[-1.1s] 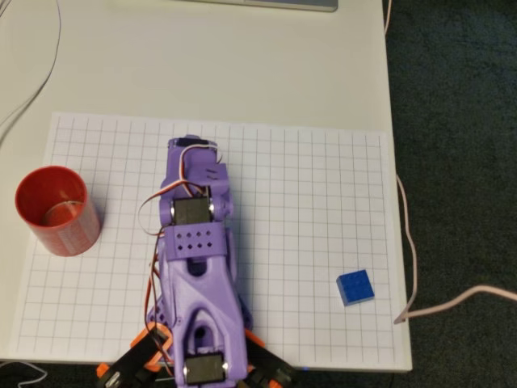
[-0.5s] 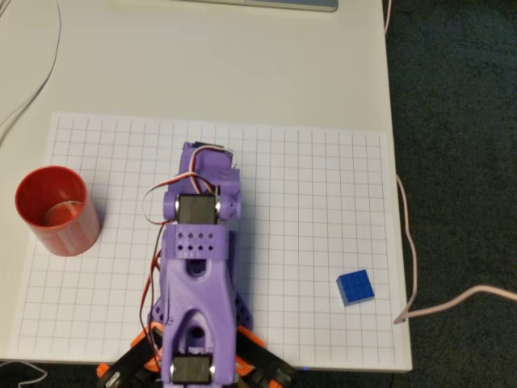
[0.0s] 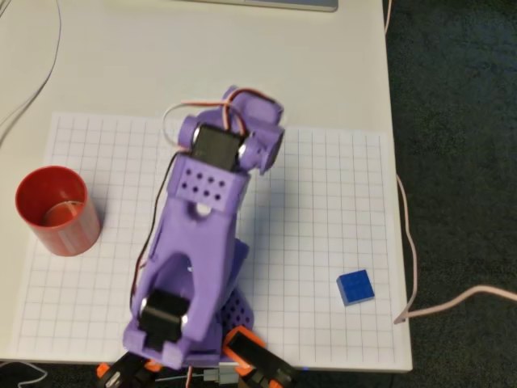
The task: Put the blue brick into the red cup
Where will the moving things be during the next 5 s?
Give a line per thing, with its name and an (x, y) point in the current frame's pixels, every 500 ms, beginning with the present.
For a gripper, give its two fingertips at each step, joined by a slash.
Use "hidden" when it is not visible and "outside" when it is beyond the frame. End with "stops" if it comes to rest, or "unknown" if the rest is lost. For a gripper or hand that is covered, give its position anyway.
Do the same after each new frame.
gripper: (259, 126)/(259, 126) (367, 146)/(367, 146) (361, 251)/(361, 251) (339, 283)/(339, 283) (323, 286)/(359, 284) (337, 279)/(383, 274) (347, 288)/(370, 286) (389, 272)/(411, 270) (336, 74)/(349, 55) (70, 83)/(66, 57) (32, 192)/(22, 168)

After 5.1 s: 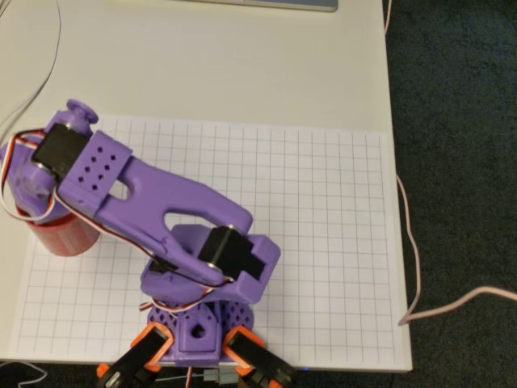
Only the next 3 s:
gripper: (33, 201)/(22, 176) (38, 207)/(21, 174) (46, 203)/outside (75, 168)/(75, 167) (194, 86)/(194, 86) (196, 152)/(196, 152) (196, 153)/(196, 153)

